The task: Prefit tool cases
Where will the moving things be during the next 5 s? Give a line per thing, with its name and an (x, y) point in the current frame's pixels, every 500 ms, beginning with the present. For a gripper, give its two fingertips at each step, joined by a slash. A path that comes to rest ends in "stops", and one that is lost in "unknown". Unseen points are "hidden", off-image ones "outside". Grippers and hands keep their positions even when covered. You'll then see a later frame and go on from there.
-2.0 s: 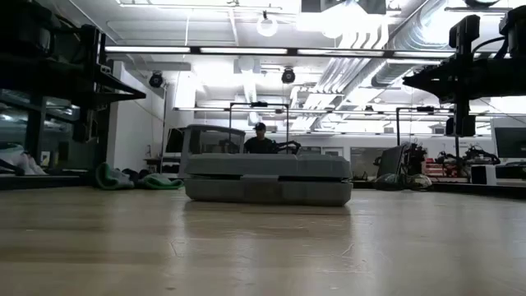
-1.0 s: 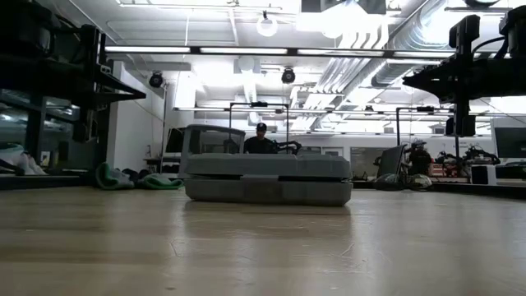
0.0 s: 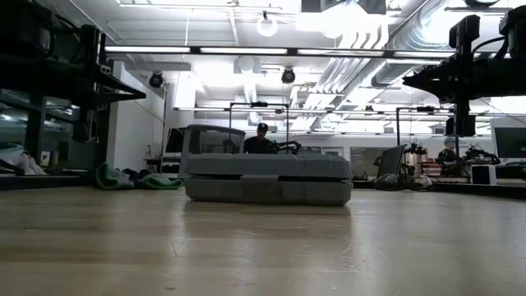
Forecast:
robot's left gripper: (146, 97)/(146, 97) (145, 99)/(145, 99) (145, 98)/(145, 98) (138, 74)/(138, 74) (138, 62)/(138, 62) (142, 52)/(142, 52) (162, 9)/(162, 9) (194, 16)/(194, 16) (205, 35)/(205, 35) (205, 35)/(205, 35) (205, 72)/(205, 72)
robot's right gripper: (404, 83)/(404, 83) (404, 83)/(404, 83) (404, 83)/(404, 83) (399, 95)/(399, 95) (399, 94)/(399, 94) (401, 63)/(401, 63) (394, 31)/(394, 31) (345, 11)/(345, 11) (334, 15)/(334, 15) (333, 19)/(333, 19) (327, 79)/(327, 79)

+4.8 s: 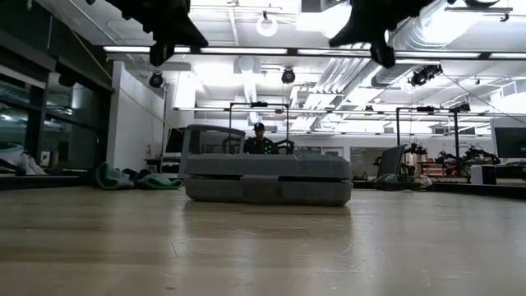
gray plastic tool case: (268, 179) (268, 179) (268, 179) (275, 181) (200, 179) (181, 178) (202, 178) (228, 178) (250, 179) (247, 178) (242, 166)
robot's left gripper: (208, 46)/(208, 46) (204, 95)/(204, 95) (220, 125)/(220, 125) (223, 179)/(223, 179) (146, 159)/(146, 159) (110, 149)/(110, 149) (133, 173)/(133, 173) (147, 175)/(147, 175) (167, 165)/(167, 165) (164, 169)/(164, 169) (162, 148)/(162, 148)
robot's right gripper: (331, 43)/(331, 43) (331, 118)/(331, 118) (360, 139)/(360, 139) (367, 132)/(367, 132) (374, 134)/(374, 134) (378, 132)/(378, 132) (383, 139)/(383, 139) (355, 168)/(355, 168) (343, 182)/(343, 182) (335, 176)/(335, 176) (329, 154)/(329, 154)

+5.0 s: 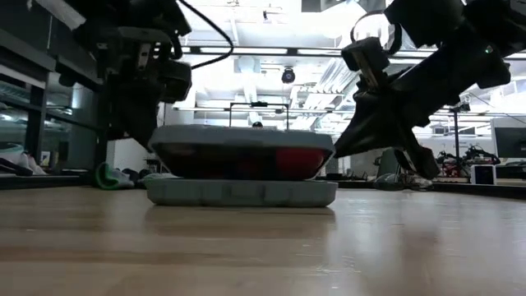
gray plastic tool case: (242, 166) (243, 158) (245, 154) (262, 157) (283, 160) (279, 162) (276, 163) (276, 163) (276, 163) (288, 162) (299, 161)
red and black pliers: (238, 174) (237, 173) (237, 173) (253, 172) (280, 171) (286, 173) (288, 175) (288, 175) (290, 175) (300, 175) (307, 176)
robot's left gripper: (162, 148)/(162, 148) (173, 129)/(173, 129) (193, 125)/(193, 125) (227, 139)/(227, 139) (251, 135)/(251, 135) (227, 152)/(227, 152) (187, 157)/(187, 157) (249, 138)/(249, 138) (248, 164)/(248, 164) (221, 154)/(221, 154) (221, 139)/(221, 139)
robot's right gripper: (329, 154)/(329, 154) (322, 124)/(322, 124) (311, 115)/(311, 115) (308, 125)/(308, 125) (311, 135)/(311, 135) (319, 139)/(319, 139) (350, 152)/(350, 152) (321, 180)/(321, 180) (271, 170)/(271, 171) (267, 172)/(267, 172) (288, 125)/(288, 125)

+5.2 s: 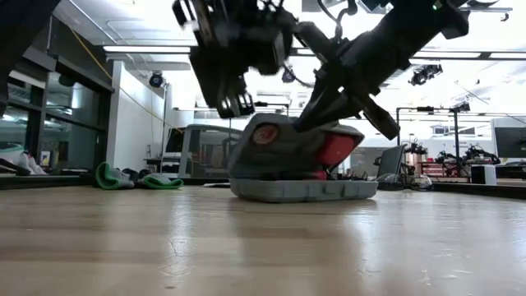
gray plastic tool case: (301, 160) (301, 161) (302, 160) (313, 154) (320, 158) (318, 163) (323, 179) (325, 186) stops
red and black pliers: (308, 176) (308, 176) (311, 176) (323, 176) (327, 176) (325, 176) stops
robot's left gripper: (213, 107)/(213, 107) (240, 84)/(240, 84) (236, 165)/(236, 165) (244, 165)/(244, 165) (229, 124)/(229, 124) (265, 76)/(265, 76) (264, 120)/(264, 120) (288, 108)/(288, 108) (298, 141)/(302, 135) (297, 172)/(307, 168) (301, 179)/(312, 177)
robot's right gripper: (296, 128)/(296, 128) (300, 133)/(300, 133) (295, 131)/(295, 131) (281, 123)/(281, 123) (280, 124)/(280, 124) (278, 127)/(278, 127) (304, 142)/(304, 142) (335, 123)/(335, 123) (358, 116)/(358, 116) (397, 110)/(397, 110) (412, 107)/(412, 107)

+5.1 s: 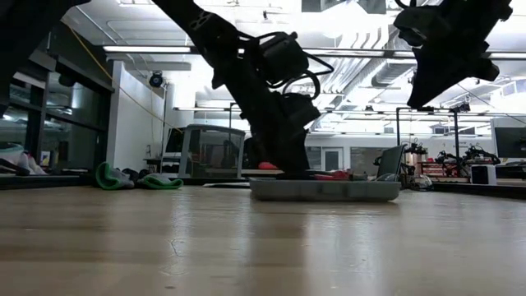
gray plastic tool case: (324, 188) (330, 189) (331, 189) (332, 189) (333, 190) (335, 190) (336, 191) (336, 191) (339, 192) (348, 194) (354, 196)
red and black pliers: (321, 175) (331, 175) (332, 175) (332, 175) (335, 172) (337, 168) (333, 171) (329, 175) (332, 165) (341, 140) (341, 117)
robot's left gripper: (303, 178)/(310, 176) (312, 141)/(312, 140) (299, 122)/(299, 122) (316, 177)/(326, 172) (317, 186)/(319, 185) (330, 140)/(331, 139) (321, 91)/(321, 91) (317, 160)/(320, 157) (321, 189)/(325, 190) (323, 188)/(324, 187) (335, 120)/(336, 117)

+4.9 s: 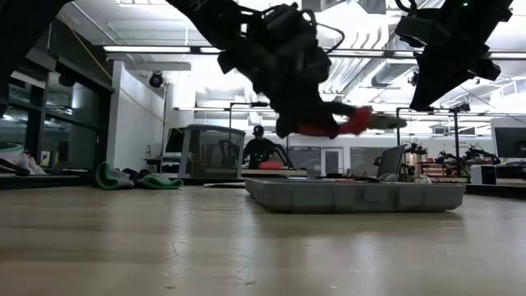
red and black pliers: (348, 120) (312, 104) (227, 171) (210, 180) (197, 186) stops
robot's left gripper: (336, 132)/(337, 129) (299, 115)/(300, 113) (223, 175)/(224, 175) (206, 190)/(207, 190) (186, 171)/(193, 171) (229, 95)/(237, 87) (240, 83)/(246, 73) (238, 115)/(244, 107) (266, 166)/(268, 168) (264, 192)/(265, 193) (265, 172)/(265, 171)
robot's right gripper: (415, 110)/(415, 110) (415, 110)/(415, 110) (416, 110)/(416, 110) (425, 113)/(425, 113) (411, 108)/(411, 108) (391, 93)/(391, 93) (338, 105)/(338, 105) (311, 135)/(311, 135) (304, 129)/(304, 129) (306, 131)/(306, 131) (313, 137)/(313, 137)

